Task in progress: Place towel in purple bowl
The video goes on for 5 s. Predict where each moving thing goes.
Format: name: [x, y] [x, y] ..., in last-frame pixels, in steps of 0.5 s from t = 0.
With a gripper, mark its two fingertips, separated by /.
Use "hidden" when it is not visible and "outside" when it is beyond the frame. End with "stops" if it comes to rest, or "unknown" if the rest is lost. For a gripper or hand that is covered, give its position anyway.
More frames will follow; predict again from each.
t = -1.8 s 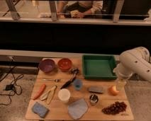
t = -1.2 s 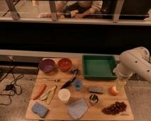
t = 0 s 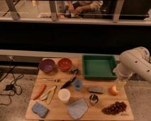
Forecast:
robot's right gripper: [119, 88]/[114, 71] [119, 88]/[114, 71] [119, 88]/[114, 71] [117, 91]/[112, 73] [113, 100]/[106, 81] [111, 108]/[101, 89] [109, 112]/[99, 93] [109, 113]/[98, 94] outside/[87, 103] outside/[75, 109] outside/[74, 106]

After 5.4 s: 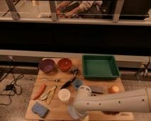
light blue-grey towel: [78, 109] [76, 110] [75, 110] [78, 113] [80, 116] stops
robot's right gripper: outside/[74, 108] outside/[71, 112] outside/[70, 115] outside/[74, 120] outside outside stops

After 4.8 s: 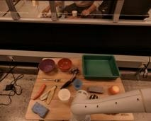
light blue-grey towel: [81, 117] [81, 117] [80, 117] [77, 108] [80, 97] [77, 92] [77, 92] [72, 86] [69, 77] [69, 77] [68, 76]
robot's right gripper: outside outside outside [74, 117]/[72, 115] [77, 105]/[75, 103] [77, 99]/[75, 97] [76, 99]/[74, 97] [72, 95]/[70, 93] [68, 85]/[67, 83] stops

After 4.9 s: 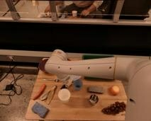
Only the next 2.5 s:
light blue-grey towel: [69, 77] [66, 72] [63, 70] [60, 70] [57, 70] [45, 69]
robot's right gripper: [69, 84]/[67, 83] [67, 79]/[66, 78] [62, 77]/[60, 76] [59, 78]/[58, 77] [57, 78]/[56, 77] [45, 77]/[43, 76]

